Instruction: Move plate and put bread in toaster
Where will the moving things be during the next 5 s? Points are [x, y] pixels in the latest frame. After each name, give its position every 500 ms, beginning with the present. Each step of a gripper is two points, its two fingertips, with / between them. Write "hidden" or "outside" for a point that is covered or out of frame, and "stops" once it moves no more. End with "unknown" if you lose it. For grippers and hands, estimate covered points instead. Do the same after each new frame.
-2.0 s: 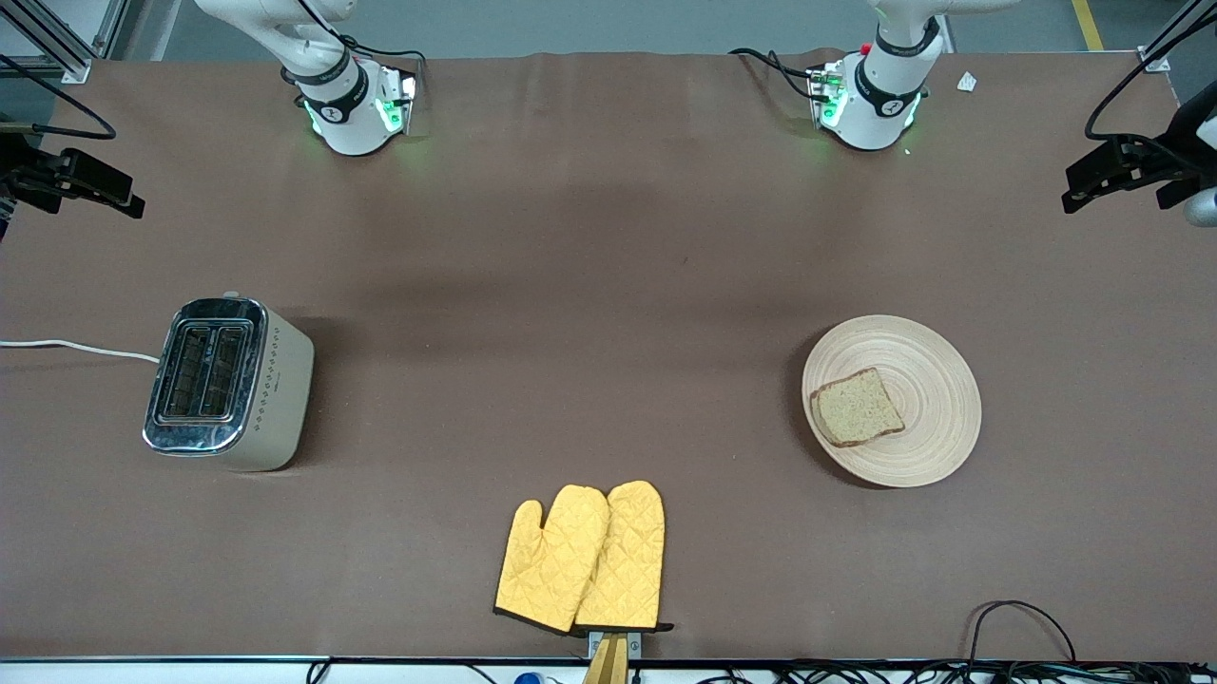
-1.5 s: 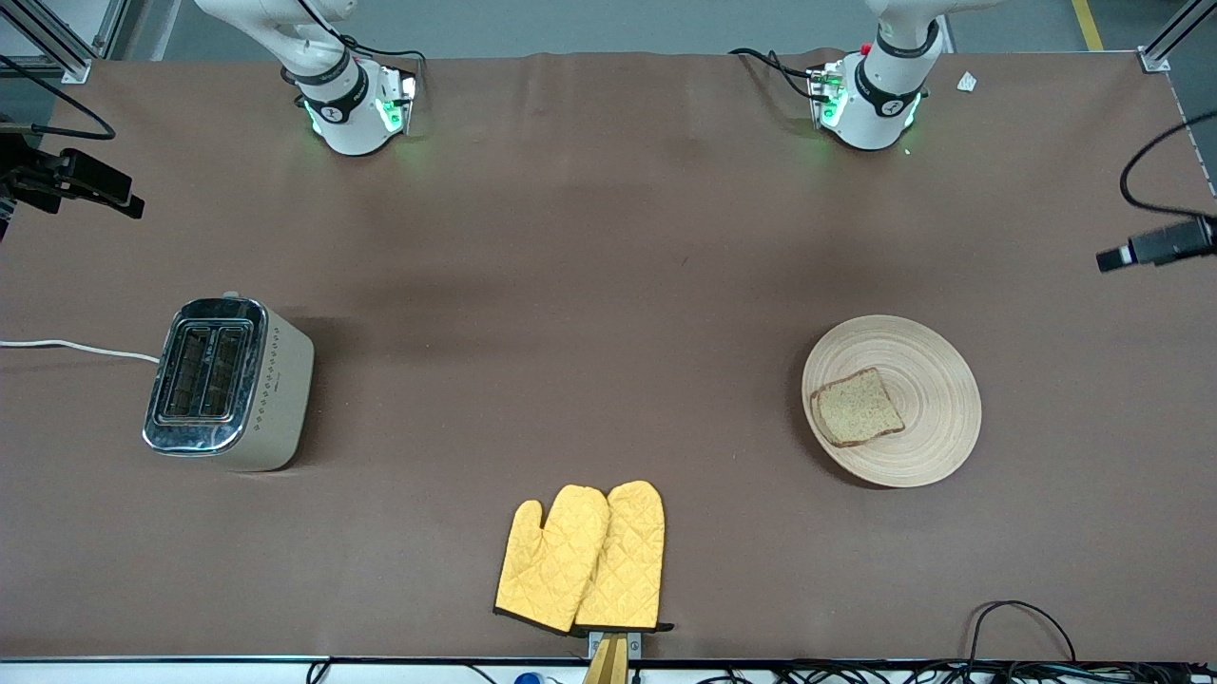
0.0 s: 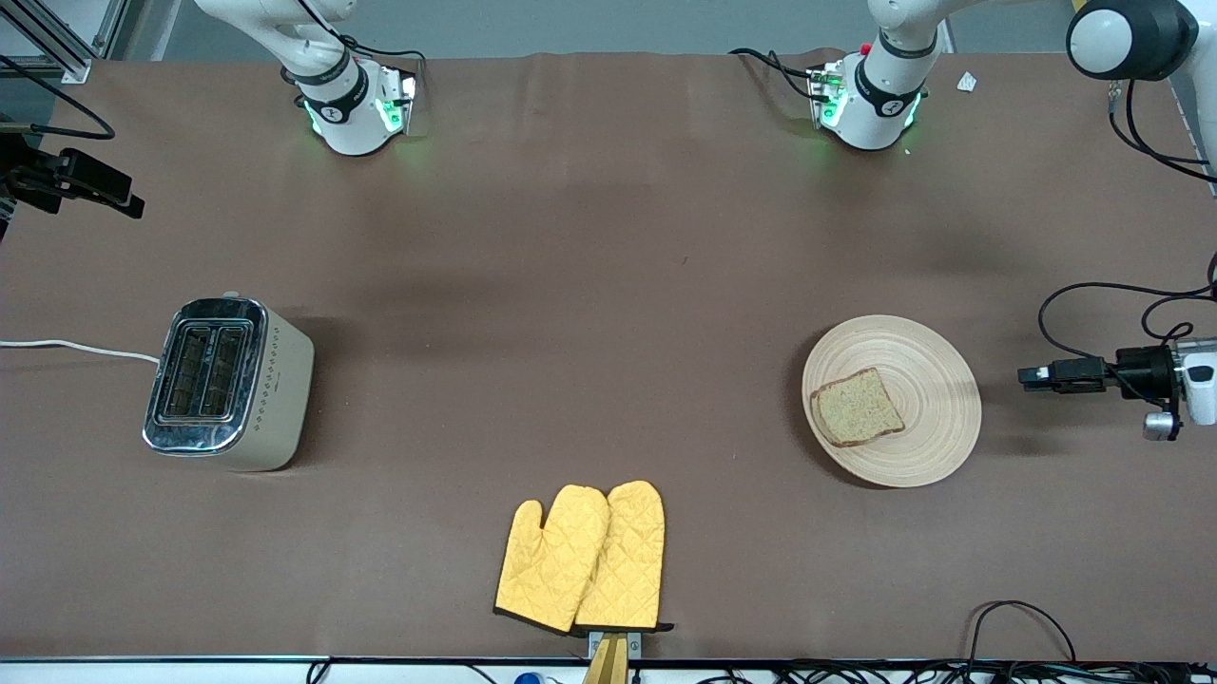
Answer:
round wooden plate: [892, 401] [892, 401] [892, 401] [892, 401] [892, 401] [857, 399] [821, 398] [737, 389] [622, 376] [591, 373] [586, 374]
slice of bread: [858, 407] [858, 407] [858, 407] [858, 407] [858, 407] [821, 403] [784, 399] [698, 389] [584, 376] [555, 374] [551, 374]
robot's left gripper: [1021, 377]/[1026, 385] [994, 378]/[997, 386] [983, 385]/[987, 392] [970, 395]/[974, 400] [956, 396]/[958, 399] [955, 398]/[956, 400] [911, 407]/[911, 409] [794, 410]/[795, 412] [678, 387]/[680, 389] [650, 380]/[652, 381] [674, 402]/[690, 409]
robot's right gripper: [62, 207]/[139, 211] [62, 206]/[139, 211] [62, 207]/[139, 211] [62, 206]/[139, 211] [61, 206]/[138, 211] [61, 206]/[138, 211] [64, 207]/[140, 211] [73, 212]/[147, 213] [179, 265]/[238, 268] [291, 313]/[343, 318] [384, 336]/[434, 341]

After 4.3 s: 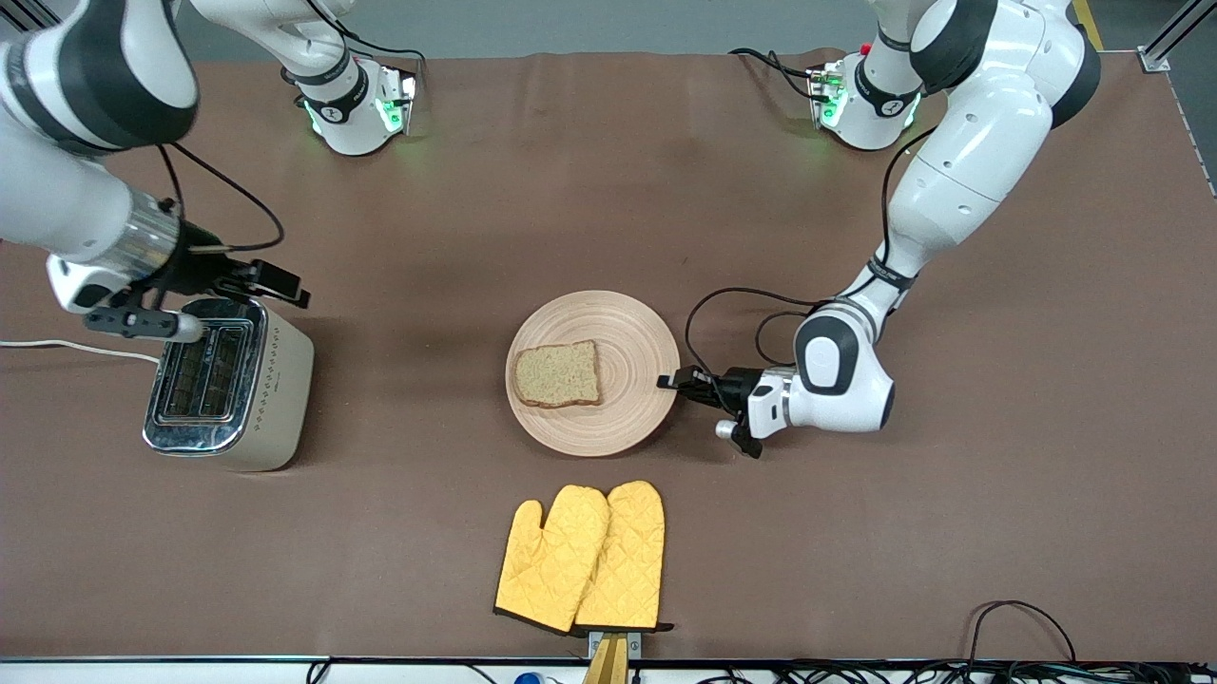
slice of bread: [557, 374] [553, 374] [551, 374] [551, 374] [551, 374] [552, 374] [555, 375] [559, 376] [532, 369] [412, 341] hidden
robot's left gripper: [657, 381]/[659, 383] [655, 386]/[665, 391] [716, 428]/[740, 433] [820, 401]/[855, 405] [937, 316]/[1004, 313] [996, 271]/[1074, 259] [1026, 271]/[1112, 260] [1034, 265]/[1123, 257] [1028, 238]/[1119, 230] stops
robot's right gripper: [252, 299]/[307, 303] [349, 328]/[399, 333] [431, 346]/[478, 349] [475, 360]/[516, 361] [498, 372]/[526, 372] [504, 373]/[529, 373] [511, 373]/[529, 373] [519, 374]/[521, 374] [511, 370]/[512, 370] [388, 336]/[390, 336] [254, 281]/[257, 281]

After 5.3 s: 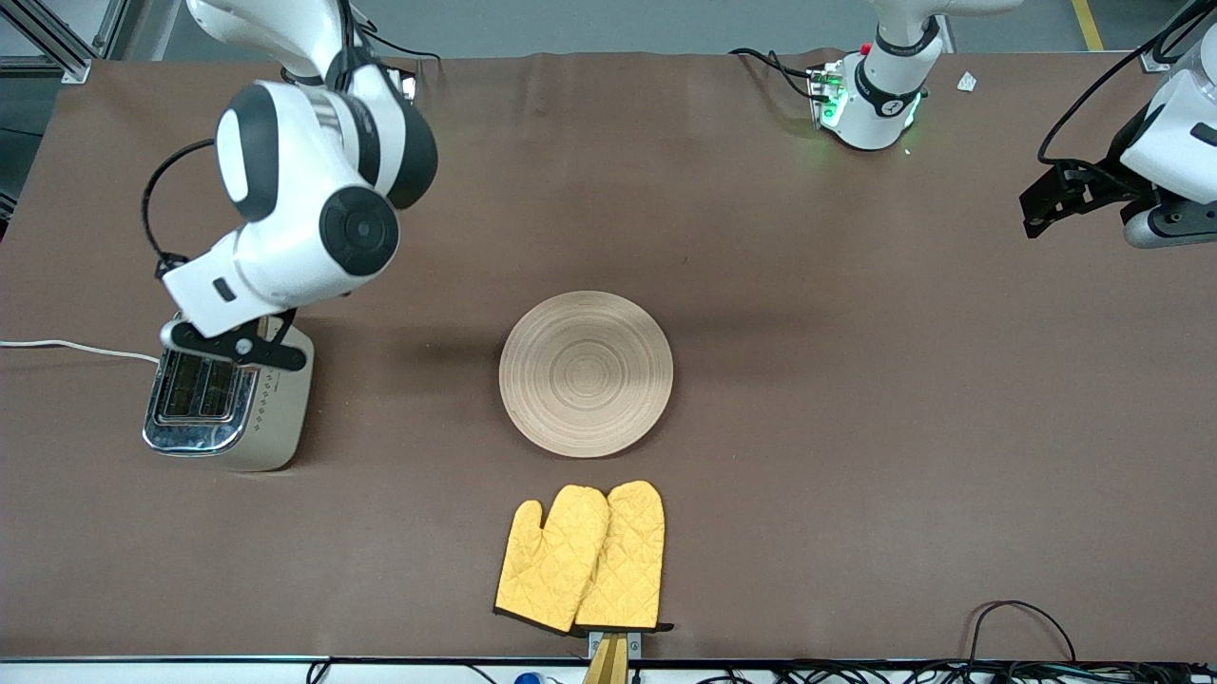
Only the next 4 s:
robot's right gripper: [198, 293]/[200, 294] [120, 343]/[123, 344] [133, 350]/[135, 351] [152, 345]/[154, 345] [162, 355]/[164, 356] [193, 359]/[203, 362] [194, 350]/[254, 369] [114, 291]/[186, 309] [23, 231]/[101, 243]

